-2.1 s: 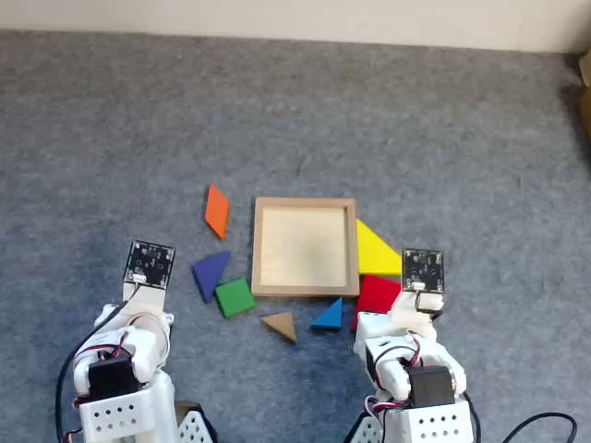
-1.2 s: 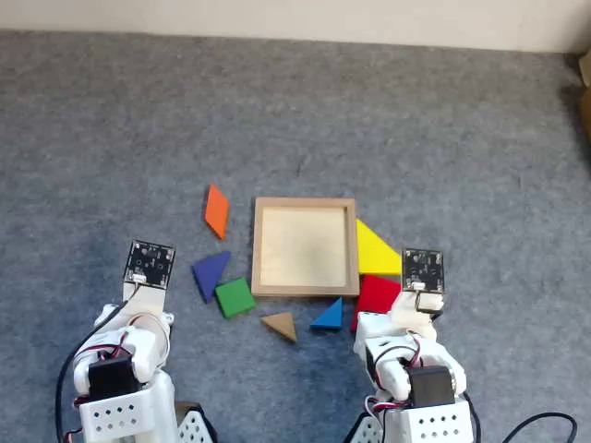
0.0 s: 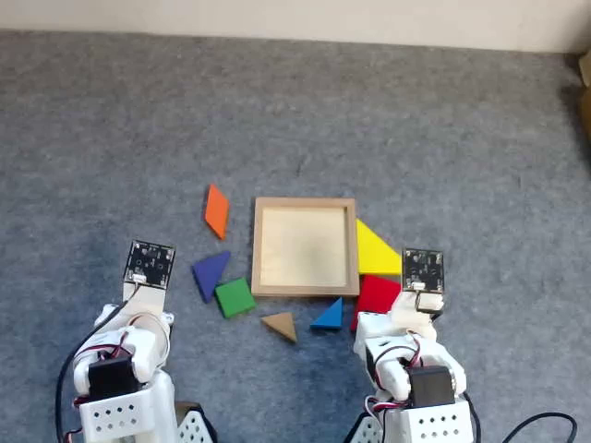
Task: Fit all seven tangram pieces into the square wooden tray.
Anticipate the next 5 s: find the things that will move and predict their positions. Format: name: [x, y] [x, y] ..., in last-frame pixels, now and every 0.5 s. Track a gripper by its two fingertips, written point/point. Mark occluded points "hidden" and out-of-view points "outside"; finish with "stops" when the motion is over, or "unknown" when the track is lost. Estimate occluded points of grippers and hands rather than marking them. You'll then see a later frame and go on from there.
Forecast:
large yellow triangle: [379, 254] [379, 254] [379, 254] [379, 254] [379, 254] [379, 254] [379, 254] [403, 237] stops
right gripper: [404, 317]/[414, 317] [406, 317]/[415, 317] [408, 317]/[417, 317] [450, 304]/[460, 306] [436, 277]/[445, 277] [389, 243]/[398, 241] [377, 256]/[386, 253] [399, 239]/[408, 237] [395, 241]/[410, 234] [390, 243]/[412, 231] [386, 246]/[415, 228]

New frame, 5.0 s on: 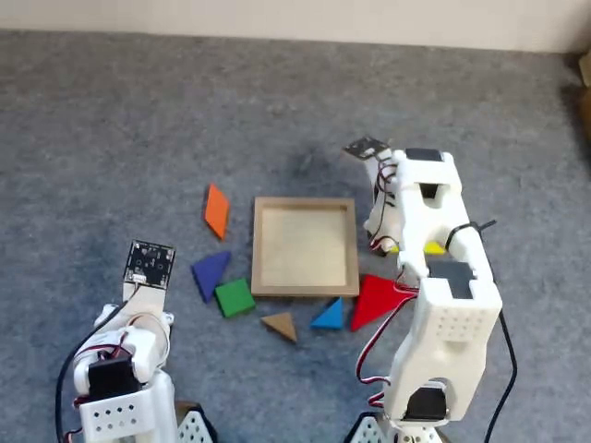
large yellow triangle: [405, 234] [404, 237] [393, 236] [370, 232] [350, 233] [334, 234] [335, 236] [334, 239] [334, 244] stops
right gripper: [386, 246]/[415, 228] [385, 247]/[411, 229] [374, 241]/[399, 225] [350, 232]/[377, 221] [331, 228]/[360, 224] [316, 224]/[346, 227] [316, 226]/[347, 228] [318, 222]/[350, 223] [325, 228]/[352, 229] [330, 237]/[351, 237] [341, 226]/[359, 226]

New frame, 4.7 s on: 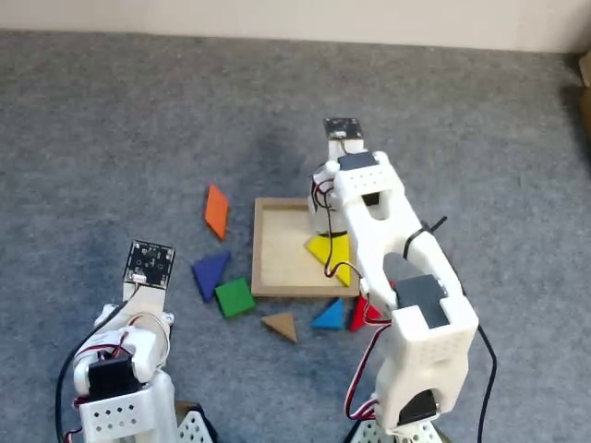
large red triangle: [380, 299] [380, 299] [380, 299] [380, 299] [380, 299] [380, 301] [382, 299] [388, 292] [394, 286] stops
right gripper: [331, 238]/[350, 238] [348, 219]/[365, 218] [354, 238]/[371, 240] [361, 257]/[378, 263] [366, 274]/[384, 283] [369, 284]/[386, 293] [374, 287]/[390, 297] [381, 280]/[396, 290] [387, 273]/[403, 282] [388, 269]/[406, 279] [388, 266]/[410, 282]

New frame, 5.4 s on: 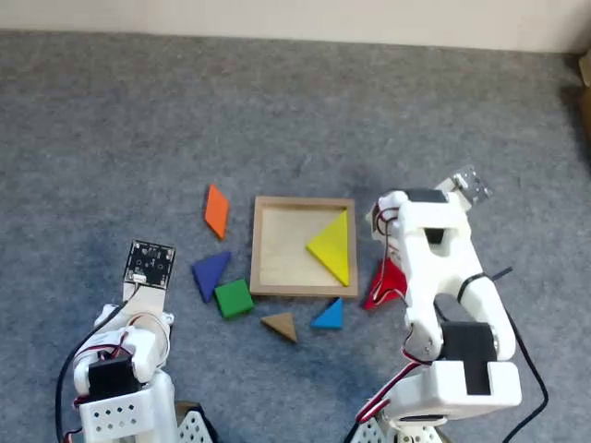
large red triangle: [394, 284] [394, 284] [395, 285] [395, 284] [396, 273] [383, 258] hidden [307, 214] hidden hidden hidden
right gripper: [389, 255]/[415, 276] [384, 266]/[411, 291] [384, 268]/[410, 292] [385, 269]/[409, 290] [385, 258]/[411, 274] [368, 248]/[397, 252] [336, 240]/[363, 228] [309, 231]/[326, 207] [298, 229]/[307, 201] [297, 230]/[304, 202] [292, 227]/[306, 201]

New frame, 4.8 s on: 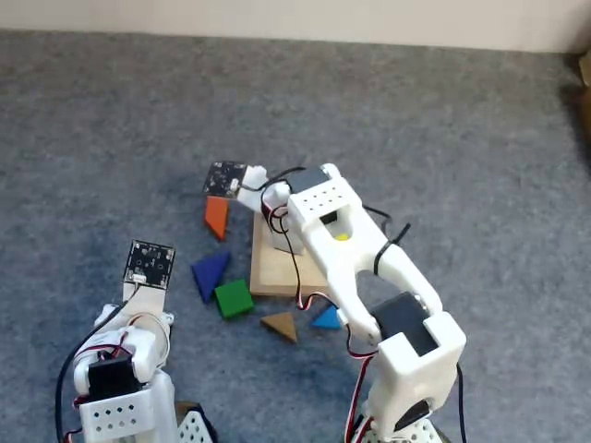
right gripper: [297, 231]/[304, 202] [288, 223]/[309, 201] [292, 225]/[313, 206] [304, 234]/[320, 213] [319, 210]/[331, 198] [317, 229]/[327, 220] [313, 235]/[323, 226] [332, 252]/[344, 248] [335, 288]/[349, 286] [328, 309]/[348, 310] [322, 310]/[348, 314]

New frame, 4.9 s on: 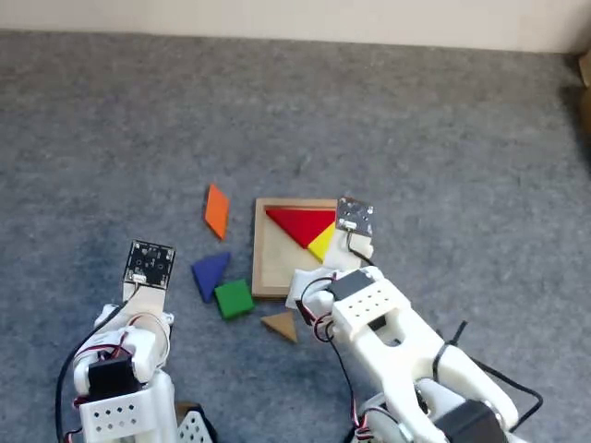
right gripper: [322, 310]/[349, 315] [320, 308]/[346, 312] [325, 309]/[347, 307] [344, 310]/[365, 308] [327, 317]/[347, 312] [317, 322]/[334, 308] [311, 326]/[326, 306] [312, 328]/[326, 308] [313, 330]/[327, 311] [315, 328]/[327, 311] [313, 324]/[324, 308]

